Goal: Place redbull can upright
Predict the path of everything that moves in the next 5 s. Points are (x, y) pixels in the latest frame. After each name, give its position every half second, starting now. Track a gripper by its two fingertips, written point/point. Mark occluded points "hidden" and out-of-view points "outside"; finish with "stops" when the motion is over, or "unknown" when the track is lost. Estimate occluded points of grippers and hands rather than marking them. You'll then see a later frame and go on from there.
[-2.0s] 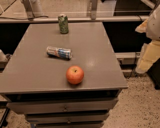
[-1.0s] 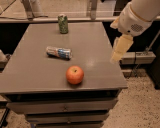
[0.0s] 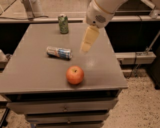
blue and silver Red Bull can: (59, 53) (59, 53) (59, 53) (59, 53) (59, 53) (59, 53) (59, 53) (59, 52) (59, 52) (59, 52) (62, 49)
robot gripper with yellow fingers: (83, 53)/(84, 21) (75, 53)/(78, 25) (67, 54)/(72, 29) (60, 55)/(66, 32) (54, 55)/(60, 34) (49, 56)/(55, 35) (46, 58)/(52, 38) (47, 60)/(51, 41) (49, 59)/(52, 44) (51, 58)/(53, 46) (53, 53)/(56, 44)

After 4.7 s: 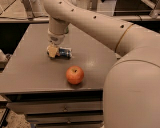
blue and silver Red Bull can: (60, 52) (63, 47) (66, 42) (67, 38) (64, 33) (66, 34) (68, 35) (74, 37) (78, 38) (81, 39) (84, 41)
robot gripper with yellow fingers: (52, 57)/(54, 47) (54, 51)/(57, 42) (57, 45)/(60, 37) (58, 38)/(62, 30) (56, 33)/(61, 24) (58, 34)/(63, 25) (60, 34)/(65, 25) (67, 36)/(72, 27) (72, 37)/(78, 28) (76, 37)/(82, 29) (79, 38)/(85, 30)

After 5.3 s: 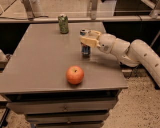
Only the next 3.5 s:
blue and silver Red Bull can: (86, 42) (87, 45) (89, 46) (89, 46) (90, 46) (88, 46) (89, 46) (89, 46)
robot gripper with yellow fingers: (80, 39)/(87, 32) (83, 41)/(89, 34) (84, 42)/(91, 36) (84, 43)/(92, 37) (84, 44)/(92, 37) (84, 50)/(97, 36) (85, 53)/(100, 35) (88, 52)/(103, 33)

